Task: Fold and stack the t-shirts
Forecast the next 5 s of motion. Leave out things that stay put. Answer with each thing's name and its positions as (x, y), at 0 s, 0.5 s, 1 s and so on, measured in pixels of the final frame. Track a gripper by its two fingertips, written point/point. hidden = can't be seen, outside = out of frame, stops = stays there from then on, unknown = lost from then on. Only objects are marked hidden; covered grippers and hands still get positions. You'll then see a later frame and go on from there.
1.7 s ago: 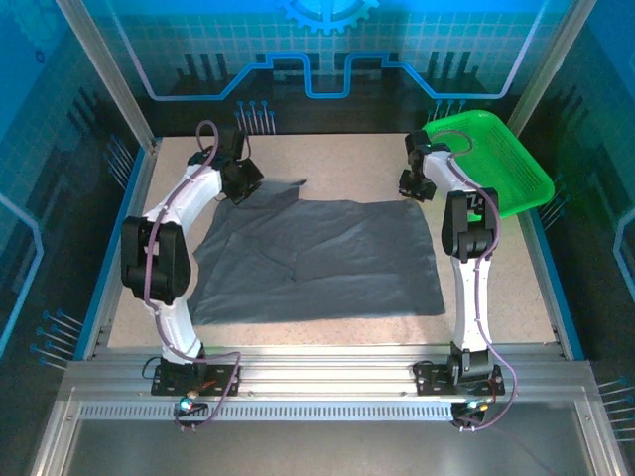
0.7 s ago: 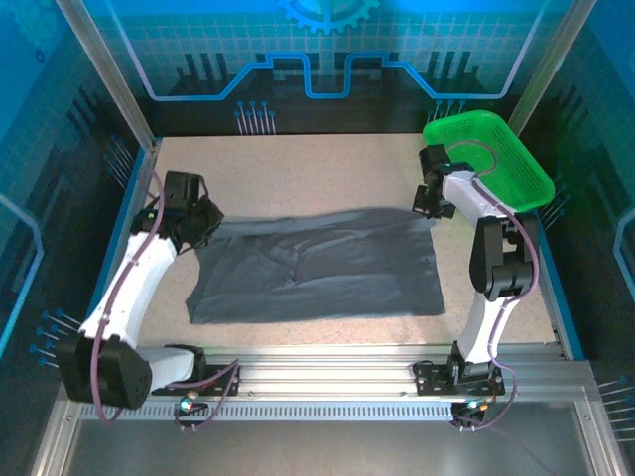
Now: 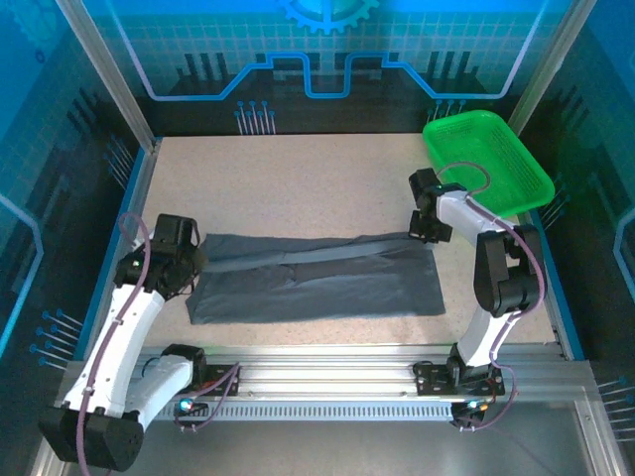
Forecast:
dark gray t-shirt: (317, 278) (317, 278) (317, 279) (317, 279) (316, 280) (316, 280) (315, 276) (311, 261) (307, 248) stops
robot's left gripper: (190, 265)/(190, 265) (199, 298)/(200, 298) (198, 303)/(198, 302) (202, 305)/(203, 305) (203, 302)/(215, 290) (202, 248)/(213, 233) (209, 245)/(212, 242) (197, 228)/(197, 228) (187, 214)/(197, 201) (234, 243)/(244, 234) (244, 247)/(255, 240)
robot's right gripper: (429, 237)/(430, 238) (434, 248)/(435, 248) (435, 251)/(436, 251) (432, 259)/(442, 262) (425, 254)/(431, 256) (412, 249)/(419, 250) (413, 248)/(419, 249) (411, 234)/(413, 235) (394, 210)/(409, 212) (333, 208)/(349, 211) (329, 213)/(344, 217)

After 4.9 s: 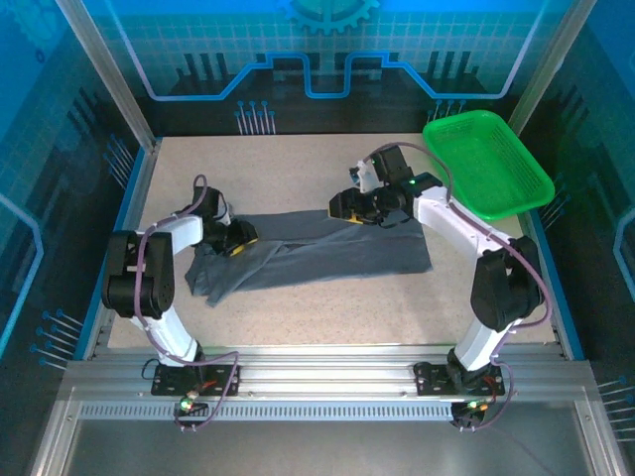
robot's left gripper: (243, 247)/(255, 240) (255, 250)/(255, 250) (251, 261)/(261, 254) (240, 244)/(256, 237) (248, 246)/(263, 241) (258, 246)/(261, 245) (262, 253)/(263, 253) (276, 287)/(287, 278) (268, 274)/(279, 264) (280, 275)/(296, 281) (278, 282)/(288, 289)
robot's right gripper: (329, 214)/(344, 218) (329, 213)/(344, 216) (331, 219)/(345, 223) (327, 219)/(341, 223) (322, 220)/(335, 224) (321, 219)/(334, 222) (321, 219)/(334, 222) (321, 220)/(333, 223) (323, 226)/(335, 230) (325, 222)/(337, 226) (329, 220)/(340, 225)

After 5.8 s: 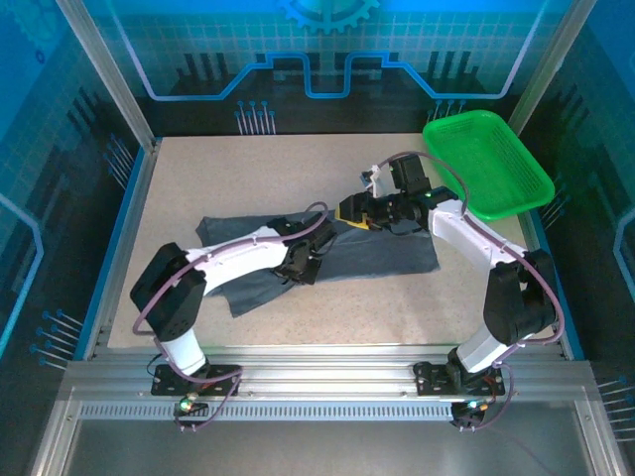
dark gray t-shirt: (312, 252) (312, 252) (312, 252) (312, 252) (312, 252) (314, 248) (314, 248) (314, 248) (317, 247) (328, 240) (331, 239)
robot's left gripper: (299, 277)/(299, 277) (245, 256)/(262, 253) (212, 273)/(226, 264) (220, 270)/(226, 266) (223, 266)/(223, 266) (212, 235)/(212, 235) (210, 236)/(211, 236) (197, 244)/(208, 234) (247, 283)/(254, 270) (254, 211)/(260, 200) (284, 181)/(292, 170)
robot's right gripper: (336, 216)/(348, 221) (338, 219)/(349, 224) (330, 226)/(342, 230) (330, 227)/(342, 231) (329, 225)/(341, 229) (329, 221)/(340, 225) (333, 221)/(345, 225) (380, 219)/(388, 222) (403, 231)/(411, 230) (391, 269)/(401, 269) (345, 301)/(357, 306)

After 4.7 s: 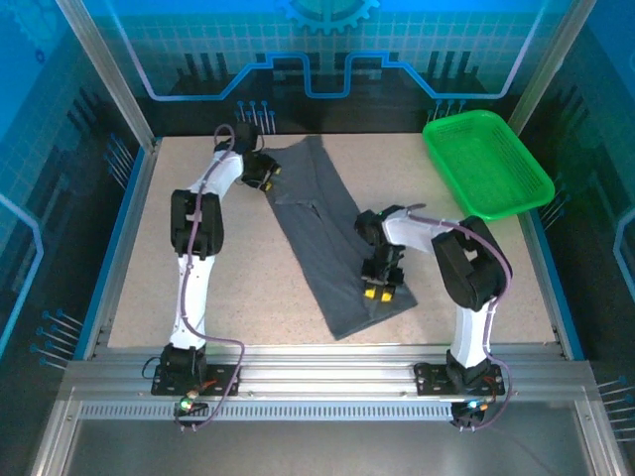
dark gray t-shirt: (332, 238) (330, 239) (328, 240) (327, 240) (323, 240) (319, 240) (310, 242) (311, 219) (310, 209) (310, 203) (310, 203)
robot's left gripper: (269, 186)/(276, 175) (278, 183)/(288, 171) (290, 300)/(306, 290) (291, 332)/(309, 323) (299, 337)/(315, 329) (299, 322)/(300, 321) (271, 326)/(272, 325) (275, 277)/(275, 277) (274, 222)/(274, 222) (275, 202)/(275, 202) (257, 220)/(266, 204)
robot's right gripper: (373, 298)/(382, 300) (343, 286)/(359, 294) (382, 295)/(400, 300) (387, 313)/(388, 314) (369, 313)/(370, 313) (366, 313)/(367, 313) (345, 323)/(346, 323) (348, 282)/(349, 283) (341, 223)/(341, 223) (338, 210)/(339, 210) (348, 193)/(364, 203)

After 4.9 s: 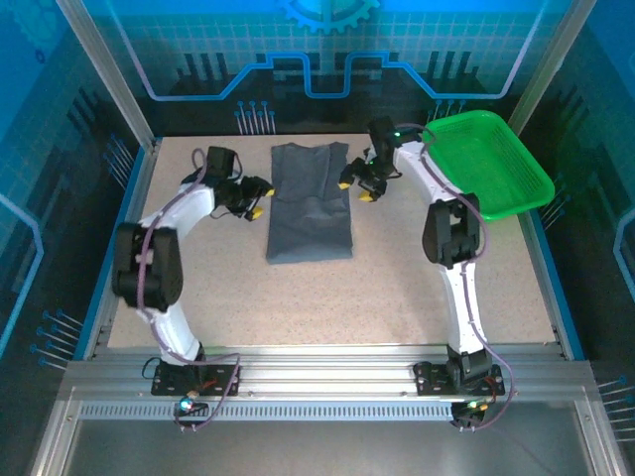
dark gray t-shirt: (310, 203) (310, 203) (310, 217) (310, 231) (312, 235) (315, 224) (315, 216) (314, 212) (309, 208) (274, 192) (202, 161)
robot's left gripper: (262, 209)/(271, 194) (263, 267)/(269, 250) (272, 262)/(274, 255) (276, 244)/(276, 244) (270, 294)/(270, 294) (271, 231)/(272, 230) (265, 205)/(273, 185) (298, 265)/(305, 245) (338, 248)/(339, 228) (291, 212)/(291, 211) (218, 180)/(218, 178)
robot's right gripper: (342, 188)/(358, 198) (345, 250)/(361, 261) (342, 248)/(345, 250) (348, 253)/(348, 253) (355, 288)/(356, 288) (352, 223)/(352, 224) (339, 175)/(357, 197) (375, 197)/(387, 207) (373, 211)/(385, 222) (371, 216)/(383, 227) (365, 219)/(377, 230)

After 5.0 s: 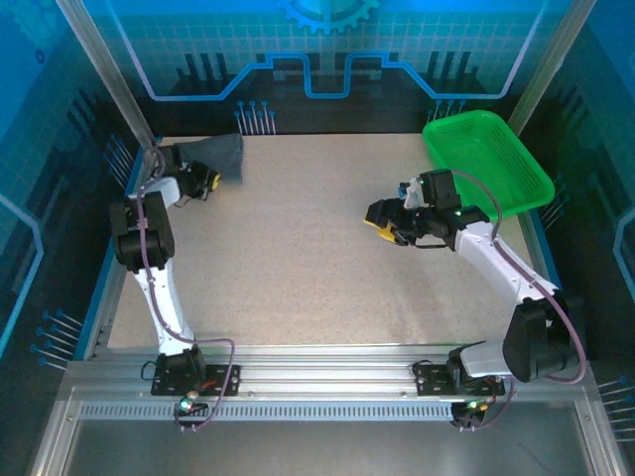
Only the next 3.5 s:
robot's left gripper: (218, 180)/(218, 178) (206, 188)/(212, 174) (196, 172)/(211, 144) (184, 237)/(207, 208) (192, 262)/(228, 257) (192, 229)/(225, 222) (198, 221)/(230, 216) (198, 221)/(231, 216)
robot's right gripper: (365, 219)/(377, 230) (352, 213)/(368, 225) (348, 182)/(371, 197) (371, 193)/(400, 204) (424, 249)/(462, 252) (424, 229)/(459, 231) (415, 226)/(449, 224) (412, 220)/(446, 216)

